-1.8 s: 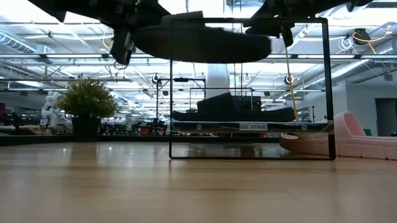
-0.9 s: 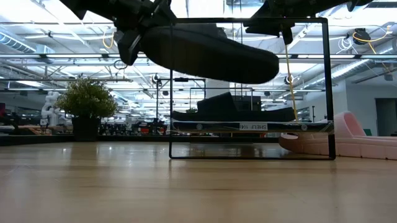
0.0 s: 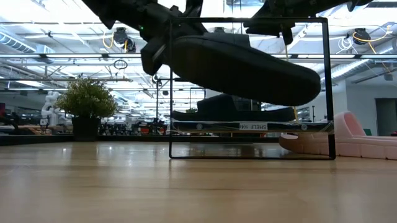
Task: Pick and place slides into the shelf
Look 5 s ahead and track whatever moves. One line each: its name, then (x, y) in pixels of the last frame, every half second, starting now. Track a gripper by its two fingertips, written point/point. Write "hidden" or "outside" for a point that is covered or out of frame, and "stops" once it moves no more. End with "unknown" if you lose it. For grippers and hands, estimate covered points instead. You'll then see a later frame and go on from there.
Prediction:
black slide sandal: (239, 69) (231, 79) (236, 81) (241, 90) (238, 94) (239, 91) (239, 92) (236, 97) (234, 102) stops
robot's left gripper: (218, 51)/(218, 51) (213, 58)/(213, 58) (216, 62)/(216, 62) (221, 69)/(221, 69) (217, 76)/(218, 74) (220, 70)/(221, 67) (217, 73)/(219, 70) (211, 81)/(213, 79) (202, 93)/(207, 87) (200, 96)/(209, 86) (200, 91)/(209, 81)

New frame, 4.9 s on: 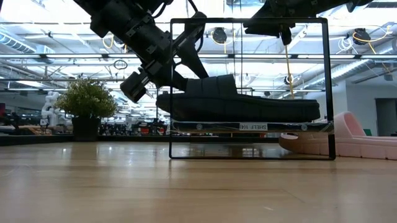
robot's left gripper: (200, 94)/(209, 84) (195, 92)/(204, 82) (195, 92)/(204, 82) (190, 97)/(199, 87) (189, 97)/(199, 88) (171, 86)/(181, 78) (128, 45)/(136, 38) (121, 52)/(130, 44) (116, 56)/(125, 49) (113, 60)/(122, 54) (111, 64)/(119, 58)
robot's right gripper: (245, 27)/(246, 31) (245, 27)/(246, 31) (245, 27)/(246, 31) (245, 27)/(246, 31) (245, 27)/(246, 31) (245, 29)/(247, 33) (260, 48)/(261, 50) (322, 77)/(323, 81) (358, 84)/(364, 89) (362, 89)/(371, 95) (352, 89)/(363, 94)

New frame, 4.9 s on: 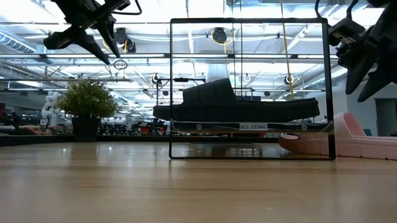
pink slide sandal: (346, 140) (346, 140) (346, 140) (346, 140) (346, 140) (346, 140) (353, 137) (361, 133) (359, 119) (337, 80) (308, 51)
robot's right gripper: (351, 89)/(361, 95) (349, 91)/(360, 97) (350, 97)/(362, 103) (342, 105)/(354, 111) (335, 115)/(347, 121) (341, 118)/(343, 120) (364, 126)/(364, 126) (384, 114)/(385, 114) (349, 98)/(349, 98) (317, 61)/(317, 61) (294, 18)/(294, 18)

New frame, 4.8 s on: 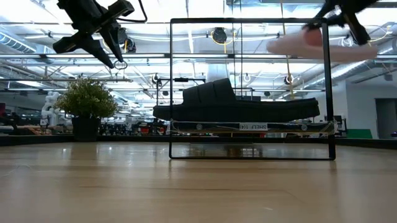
pink slide sandal: (321, 48) (290, 56) (260, 64) (238, 72) (230, 80) (222, 87) (219, 91) (219, 92) (220, 92) (220, 99) (224, 100)
robot's left gripper: (114, 68)/(122, 63) (125, 61)/(132, 55) (125, 60)/(132, 54) (125, 60)/(132, 54) (125, 60)/(133, 54) (125, 60)/(133, 54) (125, 60)/(133, 54) (125, 60)/(133, 54) (125, 60)/(133, 54) (125, 60)/(133, 54) (132, 56)/(138, 49)
robot's right gripper: (302, 29)/(302, 29) (280, 20)/(280, 20) (247, 37)/(247, 37) (226, 48)/(226, 48) (221, 66)/(221, 66) (219, 73)/(219, 73) (218, 77)/(218, 77) (221, 80)/(221, 80) (220, 82)/(220, 82) stops

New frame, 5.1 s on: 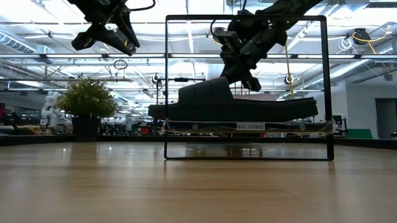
pink slide sandal: (225, 100) (223, 97) (224, 99) (224, 102) (225, 107) (225, 107) (223, 107) (223, 108) (221, 106) stops
robot's right gripper: (220, 84)/(220, 84) (218, 82)/(218, 82) (218, 83)/(218, 83) (220, 89)/(220, 89) (221, 90)/(221, 90) (218, 85)/(218, 85) (217, 85)/(217, 85) (218, 90)/(218, 90) (218, 85)/(218, 85) (214, 91)/(214, 91) (218, 87)/(218, 87)

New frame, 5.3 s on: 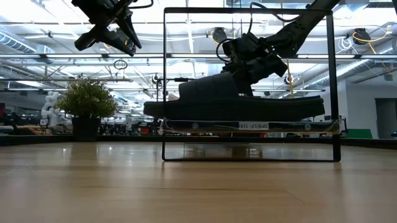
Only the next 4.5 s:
robot's right gripper: (218, 86)/(218, 86) (216, 95)/(216, 95) (215, 98)/(215, 98) (216, 92)/(216, 92) (217, 91)/(217, 91) (219, 92)/(219, 92) (219, 88)/(219, 88) (220, 85)/(221, 87) (220, 81)/(221, 88) (220, 81)/(221, 89)

